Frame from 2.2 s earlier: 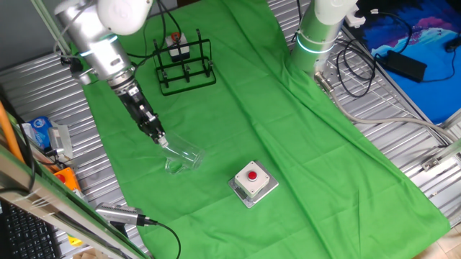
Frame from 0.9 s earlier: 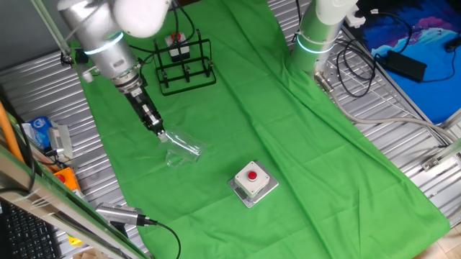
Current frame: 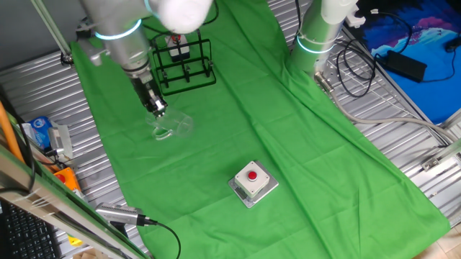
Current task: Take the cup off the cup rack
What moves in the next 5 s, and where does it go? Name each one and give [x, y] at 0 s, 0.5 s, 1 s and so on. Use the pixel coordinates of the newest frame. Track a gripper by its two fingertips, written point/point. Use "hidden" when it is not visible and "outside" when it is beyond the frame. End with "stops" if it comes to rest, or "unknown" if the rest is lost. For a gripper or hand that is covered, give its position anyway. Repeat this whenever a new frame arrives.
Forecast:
clear plastic cup with handle: [171, 124] [167, 124] [165, 124] [164, 123] [163, 122] [163, 122] [165, 123] [165, 123] [162, 122] [161, 122] [165, 126]
gripper: [159, 119]/[159, 119] [159, 119]/[159, 119] [160, 121]/[159, 120] [160, 122]/[160, 121] [161, 121]/[160, 121] [161, 121]/[160, 121] [161, 122]/[161, 121] [162, 122]/[161, 121] [164, 118]/[164, 118] [169, 124]/[168, 123] [171, 131]/[171, 131]

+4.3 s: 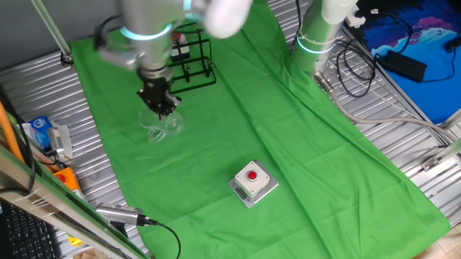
clear plastic cup with handle: [160, 121] [164, 124] [167, 128] [170, 130] [172, 128] [173, 126] [170, 126] [161, 129] [156, 135] [153, 138] [158, 138]
gripper: [165, 118]/[164, 117] [169, 125]/[168, 125] [171, 131]/[171, 131] [173, 133]/[172, 133] [176, 133]/[173, 131] [175, 129]/[174, 128] [172, 128]/[171, 127] [164, 134]/[163, 133] [161, 139]/[160, 139] stops

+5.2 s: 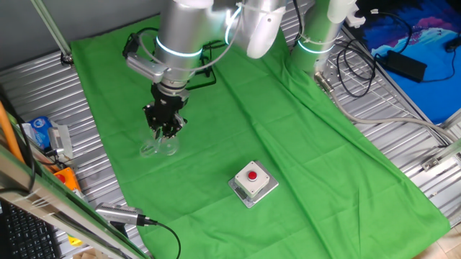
gripper: [161, 140]/[160, 139] [165, 138]/[158, 134] [170, 131]/[160, 127] [174, 122]/[168, 119] [178, 114]/[178, 114] [183, 112]/[183, 112] [183, 112]/[183, 112] [181, 111]/[181, 111] [169, 100]/[169, 100] [143, 94]/[143, 94] [135, 92]/[135, 92]

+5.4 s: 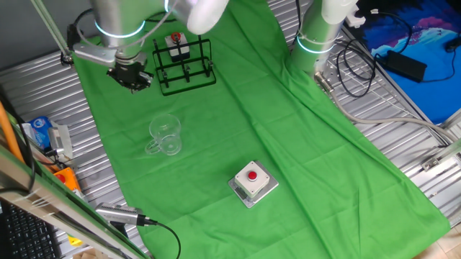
gripper: [134, 92]/[134, 92] [133, 91]/[133, 91] [118, 87]/[118, 87] [105, 83]/[105, 83] [83, 66]/[83, 66] [83, 67]/[83, 67] [82, 72]/[82, 72] [81, 80]/[81, 80] [81, 89]/[81, 89] [84, 99]/[84, 99] [89, 106]/[89, 106]

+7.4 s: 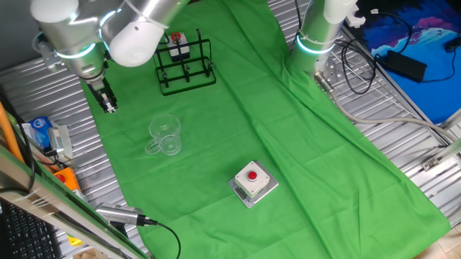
gripper: [114, 112]/[114, 112] [115, 112]/[115, 112] [122, 92]/[122, 92] [123, 84]/[123, 84] [126, 81]/[126, 81] stops

